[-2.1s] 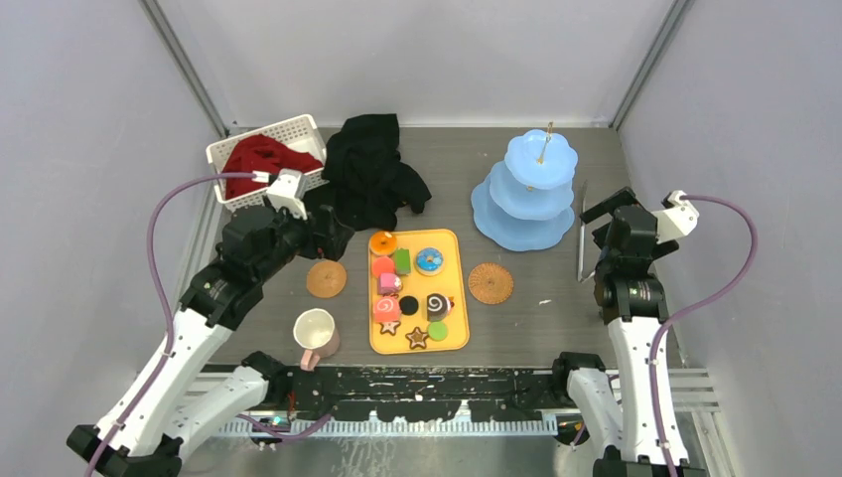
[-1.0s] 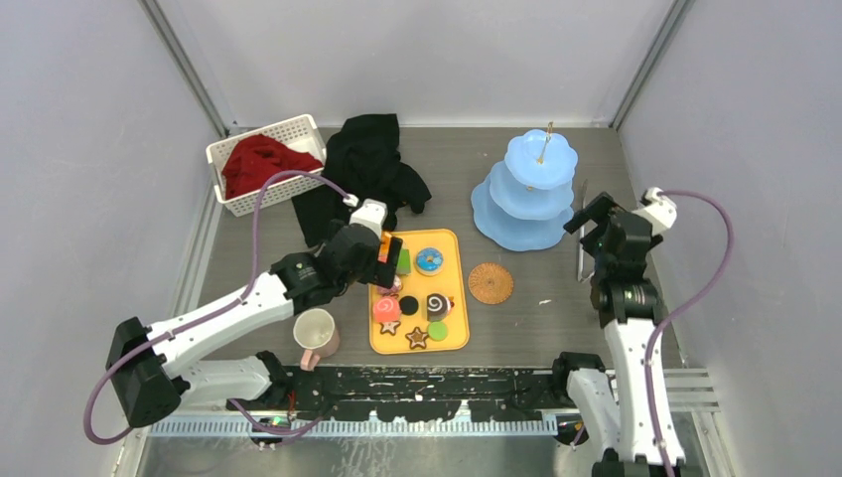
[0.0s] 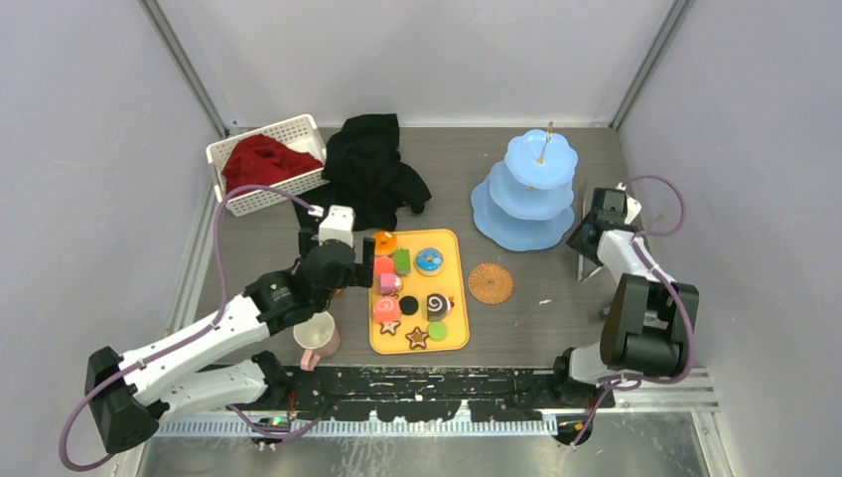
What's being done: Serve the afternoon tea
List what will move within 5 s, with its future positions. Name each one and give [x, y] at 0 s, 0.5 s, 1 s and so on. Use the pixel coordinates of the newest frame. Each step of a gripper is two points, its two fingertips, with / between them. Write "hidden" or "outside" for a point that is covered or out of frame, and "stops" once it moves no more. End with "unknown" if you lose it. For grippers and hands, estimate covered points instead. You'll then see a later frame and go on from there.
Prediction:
blue three-tier cake stand: [525, 194] [525, 194] [521, 192] [518, 191] [518, 191] [518, 191] [498, 190] stops
metal tongs: [588, 240] [588, 245] [573, 256] [562, 264] [560, 265] [560, 265] [560, 265] [560, 265] [560, 265] [559, 261] [563, 253]
robot's left gripper: [328, 253]/[370, 259] [331, 255]/[372, 261] [333, 255]/[374, 260] [338, 255]/[379, 261] [341, 254]/[382, 262] [340, 251]/[381, 258] [333, 252]/[374, 258] [329, 250]/[371, 255] [337, 249]/[379, 257] [351, 253]/[390, 268] [349, 254]/[388, 268]
robot's right gripper: [577, 247]/[592, 257] [570, 251]/[578, 256] [552, 264]/[554, 265] [525, 267]/[551, 280] [583, 241]/[590, 248] [588, 196]/[594, 201] [548, 192]/[553, 195] [556, 192]/[577, 206] [551, 253]/[582, 276] [545, 260]/[574, 284] [545, 244]/[575, 263]

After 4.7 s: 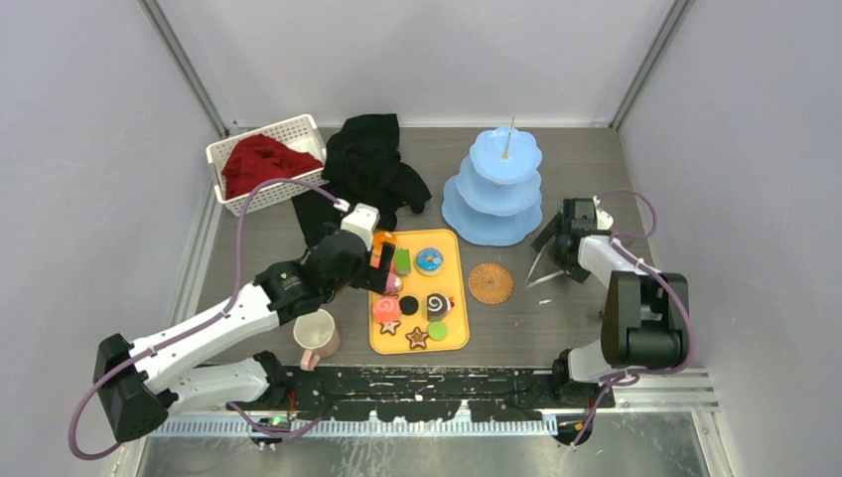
metal tongs: [558, 256] [567, 251] [572, 248] [571, 242] [569, 242] [566, 250] [566, 252] [572, 247] [578, 244] [582, 225] [565, 153]
robot's left gripper: [349, 254]/[388, 268] [349, 255]/[388, 269] [349, 256]/[387, 270] [349, 256]/[387, 271] [350, 258]/[388, 272] [355, 260]/[393, 274] [356, 256]/[394, 271] [354, 257]/[392, 271] [354, 257]/[392, 271] [345, 251]/[384, 264] [304, 238]/[346, 238]
robot's right gripper: [541, 252]/[570, 274] [555, 245]/[586, 264] [560, 243]/[587, 267] [559, 241]/[585, 265] [548, 239]/[573, 253] [547, 259]/[580, 277] [550, 249]/[579, 271] [556, 240]/[584, 261] [569, 251]/[573, 253] [576, 229]/[582, 233] [553, 171]/[561, 171]

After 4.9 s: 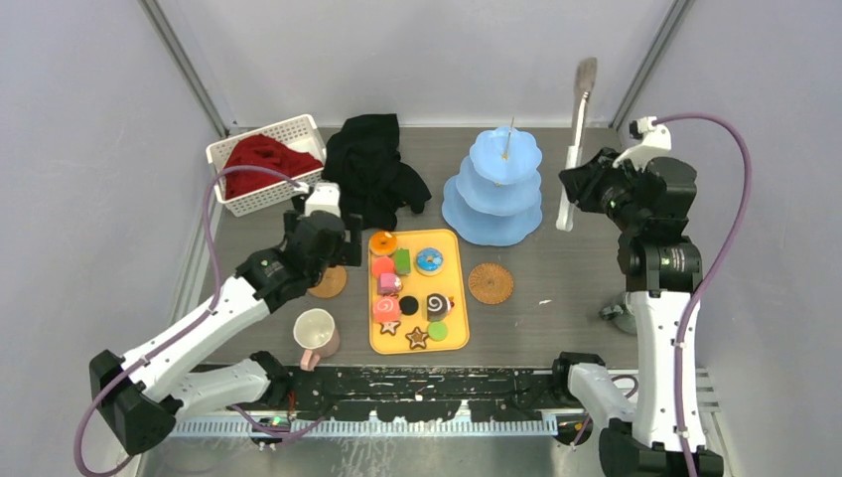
metal tongs: [576, 145] [480, 213] [461, 263] [479, 284] [477, 292] [470, 285] [465, 277] [458, 273] [453, 271] [457, 269] [463, 254]
blue frosted donut: [429, 261] [429, 261] [429, 261] [429, 261] [429, 261] [423, 251] [419, 244] [417, 243] [415, 242] [421, 247] [425, 228]
robot's left gripper: [312, 239]/[355, 241] [282, 232]/[325, 226] [281, 233]/[325, 227] [287, 234]/[330, 229] stops
robot's right gripper: [563, 173]/[570, 174] [465, 217]/[471, 214] [469, 282]/[475, 279] [487, 299]/[494, 297] [483, 308]/[493, 304] [479, 301]/[491, 295] [469, 291]/[483, 284] [462, 286]/[476, 277] [457, 280]/[471, 271] [461, 280]/[474, 272] [469, 271]/[482, 262]

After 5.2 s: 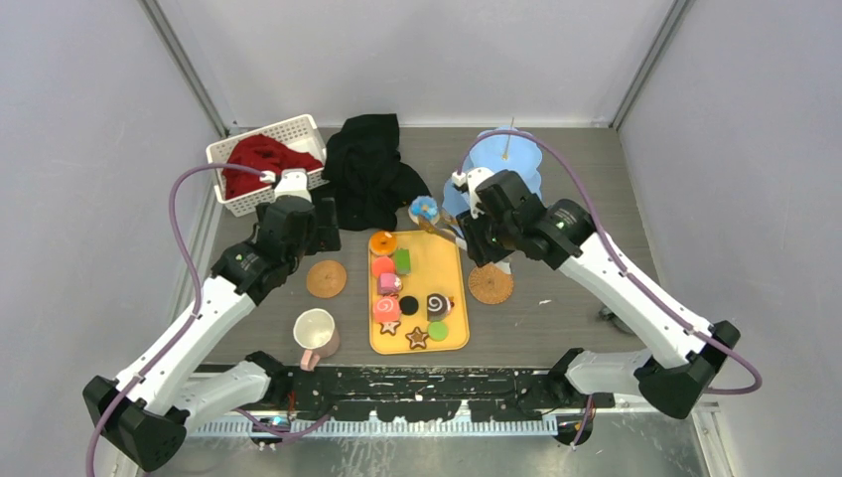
metal tongs: [464, 244] [492, 198] [500, 199] [511, 210] [536, 218] [552, 205] [545, 183] [530, 183] [530, 183] [533, 191] [551, 254]
blue frosted donut: [424, 209] [456, 144] [469, 144] [484, 159] [512, 167] [536, 152] [530, 133] [513, 138] stops
robot's right gripper: [471, 254]/[485, 245] [498, 216]/[515, 209] [507, 215]/[525, 209] [516, 224]/[534, 218] [536, 233]/[555, 228] [553, 219]/[572, 216] [537, 193]/[555, 191] [529, 194]/[546, 191] stops

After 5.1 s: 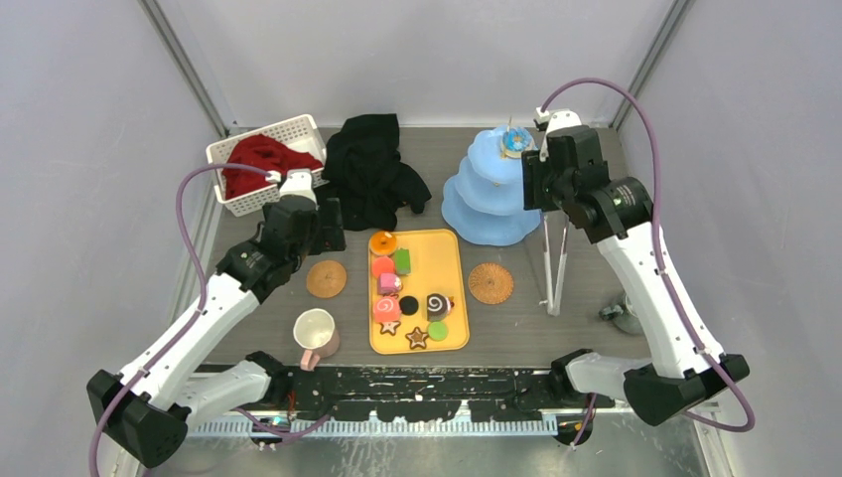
metal tongs: [554, 264] [610, 282] [610, 282] [610, 282] [610, 281] [583, 264] [549, 240] stops
robot's right gripper: [528, 192]/[552, 189] [564, 223]/[593, 227] [594, 248]/[615, 265] [595, 254]/[617, 276] [584, 268]/[605, 289] [551, 258]/[561, 263] [535, 256]/[538, 257] [538, 243]/[572, 258] [551, 249]/[585, 267] [539, 245]/[572, 261] [537, 236]/[566, 250]

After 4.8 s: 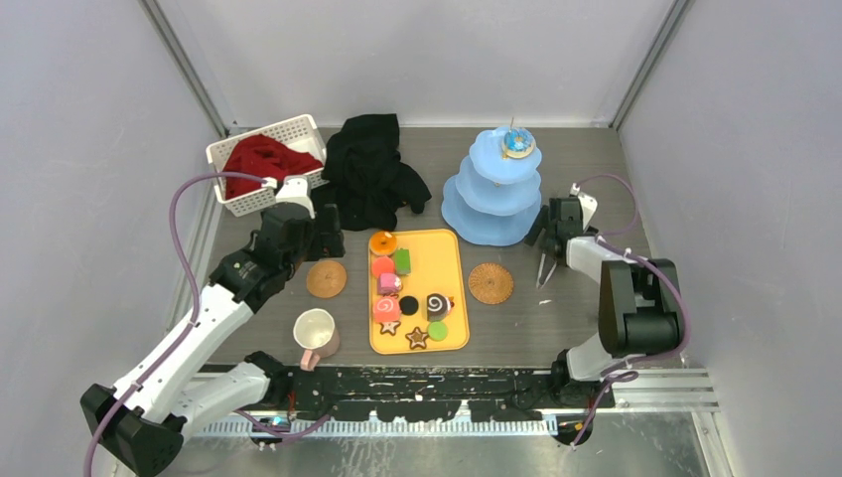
metal tongs: [553, 242] [551, 240] [550, 239] [549, 237] [575, 238] [495, 173] [431, 259] [438, 282] [435, 283] [434, 290] [445, 294]
robot's left gripper: [300, 236]/[341, 234] [299, 236]/[340, 234] [298, 236]/[339, 234] [299, 237]/[340, 234] [298, 236]/[339, 234] [291, 238]/[333, 234] [270, 243]/[313, 233] [279, 250]/[320, 240] stops
robot's right gripper: [537, 240]/[568, 255] [541, 236]/[563, 246] [541, 240]/[564, 250] [543, 241]/[558, 247] [573, 236]/[577, 238] [502, 177]/[509, 177] [435, 273]/[441, 269] [437, 292]/[443, 289] [432, 292]/[441, 288] [432, 297]/[439, 293] [445, 302]/[453, 298]

